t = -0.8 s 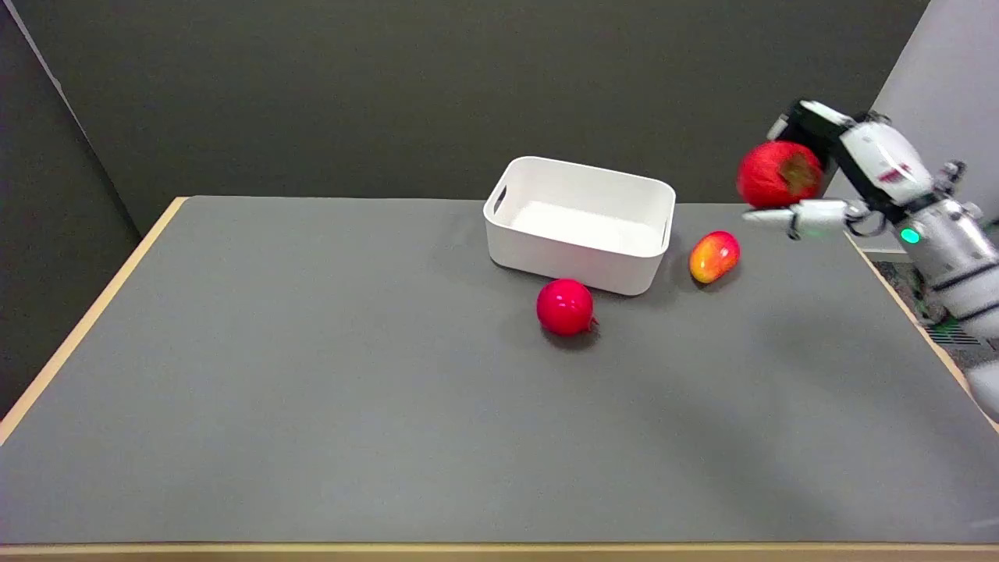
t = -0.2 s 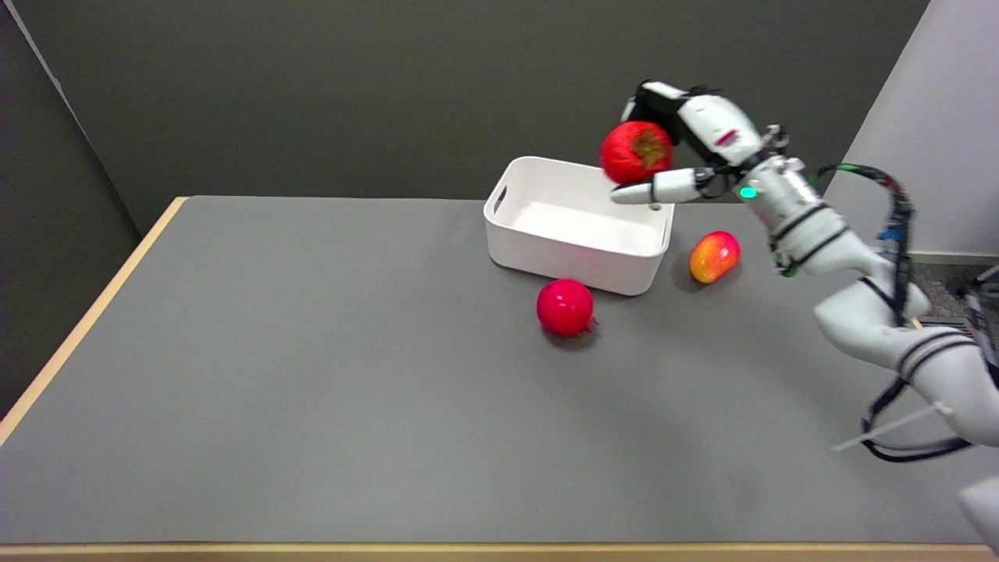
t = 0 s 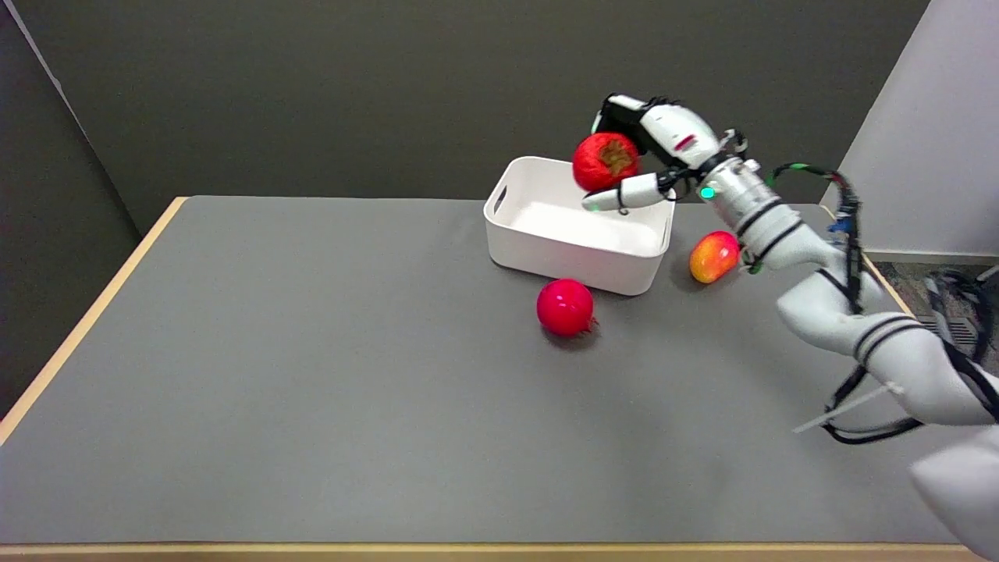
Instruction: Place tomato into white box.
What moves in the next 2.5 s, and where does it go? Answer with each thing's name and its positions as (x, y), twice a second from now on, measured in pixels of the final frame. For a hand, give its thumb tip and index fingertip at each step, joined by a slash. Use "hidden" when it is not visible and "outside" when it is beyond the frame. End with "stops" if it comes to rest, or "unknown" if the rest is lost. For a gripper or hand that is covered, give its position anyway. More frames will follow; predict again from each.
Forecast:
red tomato: (606, 162) (582, 184) (579, 181) (578, 198) (582, 214) (601, 228)
white five-fingered robot hand: (585, 203)/(595, 130) (564, 219)/(574, 156) (562, 203)/(565, 153) (582, 181)/(590, 127) (613, 159)/(627, 99) (676, 139)/(695, 69)

